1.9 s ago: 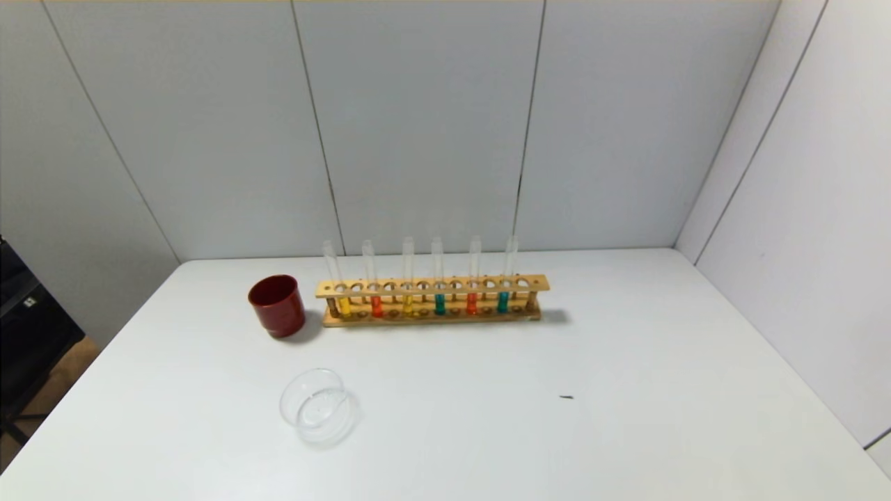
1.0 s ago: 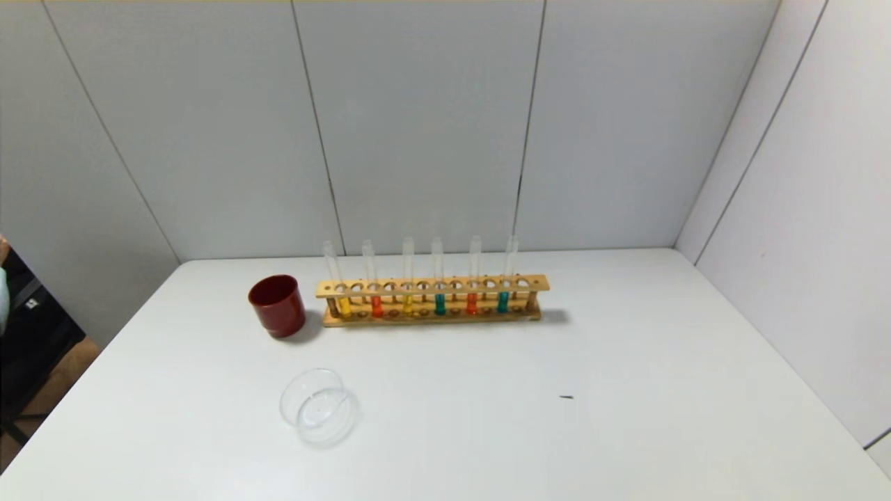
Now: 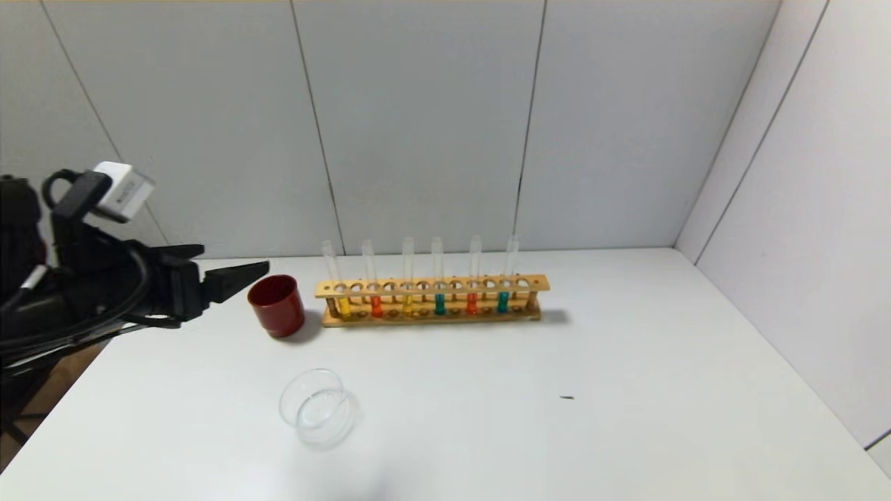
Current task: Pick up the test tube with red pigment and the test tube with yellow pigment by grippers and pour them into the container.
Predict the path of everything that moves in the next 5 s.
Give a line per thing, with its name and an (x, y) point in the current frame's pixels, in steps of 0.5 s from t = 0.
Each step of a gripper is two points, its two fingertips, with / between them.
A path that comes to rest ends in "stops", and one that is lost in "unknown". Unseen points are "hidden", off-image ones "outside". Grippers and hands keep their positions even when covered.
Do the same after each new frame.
test tube with yellow pigment: (337, 278) (337, 278) (337, 278) (337, 278) (336, 278) (334, 272) (327, 238) (288, 242) (244, 252) hidden hidden
robot's left gripper: (211, 254)/(268, 268) (271, 256)/(318, 268) (298, 263)/(342, 274) (312, 258)/(354, 268) (325, 257)/(348, 263) (336, 253)/(343, 255) (327, 218)/(335, 219) (304, 158)/(312, 160) (253, 237)/(260, 246) (269, 267)/(271, 279) (271, 322)/(269, 334)

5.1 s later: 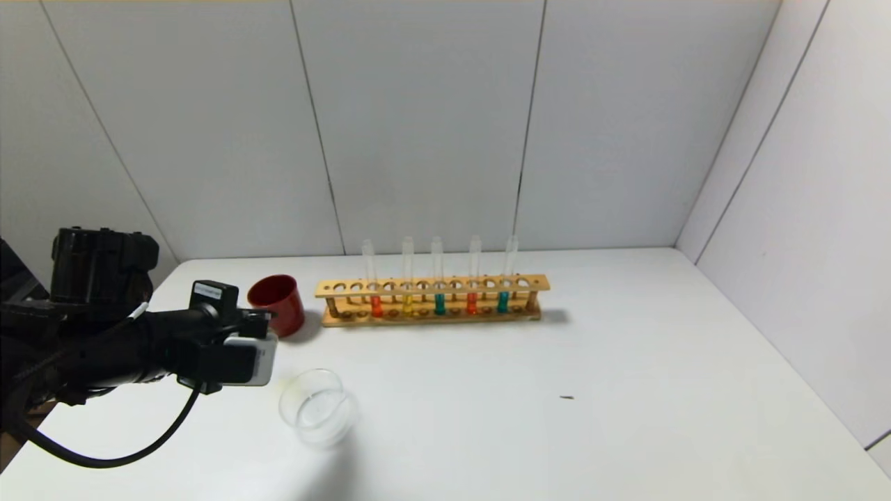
test tube with yellow pigment: hidden (258, 321) (266, 315) (276, 308) (280, 301) (285, 296) (293, 290) (295, 285) (297, 283) (291, 264) (283, 256)
robot's left gripper: (271, 322)/(269, 334) (281, 333)/(277, 343) (287, 327)/(282, 336) (297, 326)/(290, 334) (297, 321)/(290, 327) (302, 313)/(295, 319) (309, 308)/(302, 314) (310, 305)/(303, 310) (311, 302)/(303, 307) (308, 288)/(300, 292) (305, 281)/(297, 285)

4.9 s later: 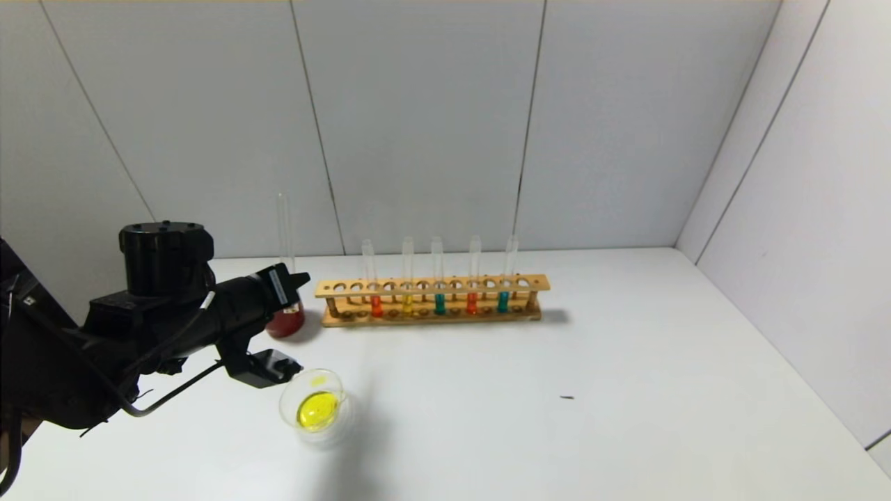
test tube with yellow pigment: (287, 255) (272, 260) (231, 276) (232, 252) (235, 233) (251, 251) (267, 268) (278, 279) (280, 283) (280, 283) hidden
robot's left gripper: (305, 281)/(297, 285) (292, 285)/(285, 291) (217, 265)/(221, 276) (209, 227)/(221, 230) (235, 206)/(245, 207) (267, 224)/(277, 225) (278, 250)/(287, 251) (280, 262)/(291, 263) (263, 264)/(306, 268) (248, 228)/(306, 235) (265, 242)/(330, 252)

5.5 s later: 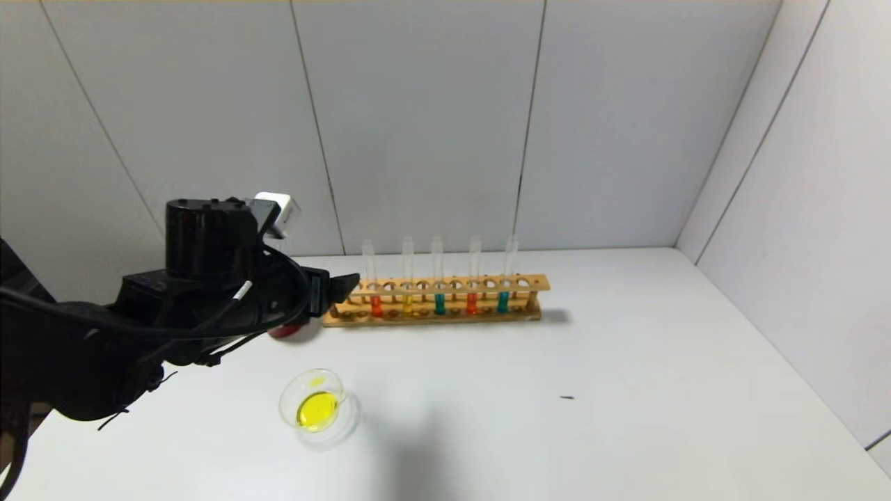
test tube with red pigment: (373, 278) (373, 278) (373, 278) (372, 277) (372, 277) (356, 238) (332, 195) hidden hidden (252, 302) (262, 289)
robot's left gripper: (294, 268)/(355, 278) (327, 255)/(382, 263) (335, 253)/(386, 260) (357, 251)/(380, 254) (364, 252)/(373, 254) (363, 224)/(372, 226) (336, 161)/(347, 165) (296, 186)/(305, 194) (295, 268)/(297, 281) (287, 313)/(282, 325) (288, 297)/(281, 307)

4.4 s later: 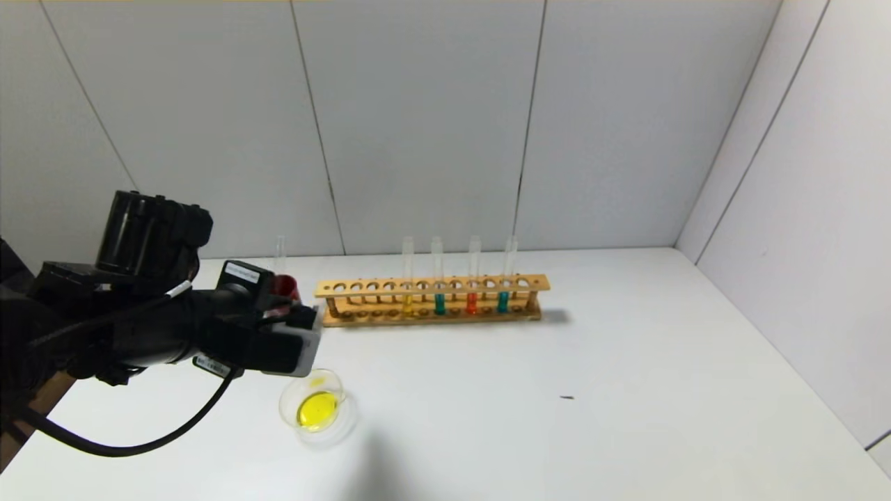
test tube with red pigment: (251, 305) (260, 291) (270, 285) (276, 285) (280, 279) (277, 267) (272, 260) (266, 247) (251, 255) (245, 246) (239, 237)
robot's left gripper: (288, 308)/(284, 321) (288, 301)/(281, 311) (291, 302)/(283, 310) (289, 299)/(281, 306) (300, 294)/(291, 301) (299, 289)/(289, 294) (289, 285)/(278, 290) (288, 277)/(277, 281) (280, 281)/(270, 288) (257, 318)/(258, 330) (220, 229)/(234, 233)

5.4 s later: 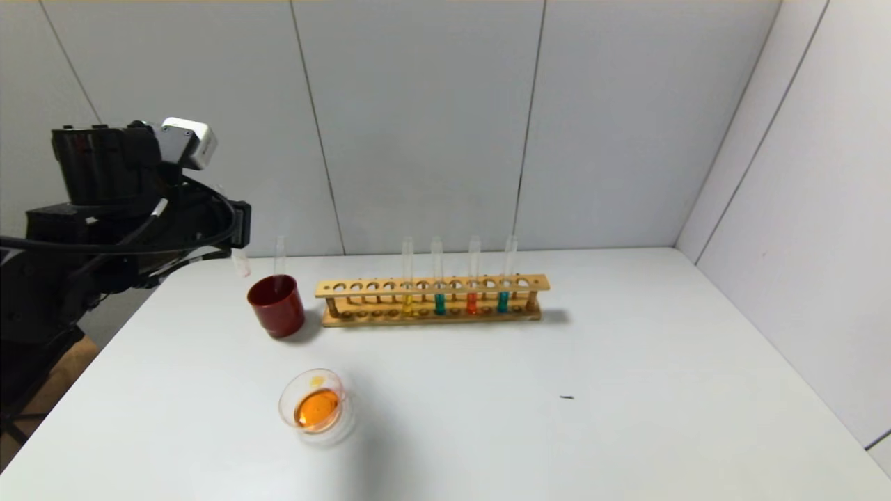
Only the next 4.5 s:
test tube with red pigment: (234, 230) (251, 249) (265, 265) (270, 273) (275, 279) (278, 283) stops
robot's left gripper: (229, 205)/(242, 207) (250, 223)/(261, 225) (265, 250)/(275, 251) (269, 256)/(279, 257) (257, 254)/(291, 258) (238, 237)/(295, 243) (184, 180)/(257, 187) (2, 200)/(119, 207) outside outside

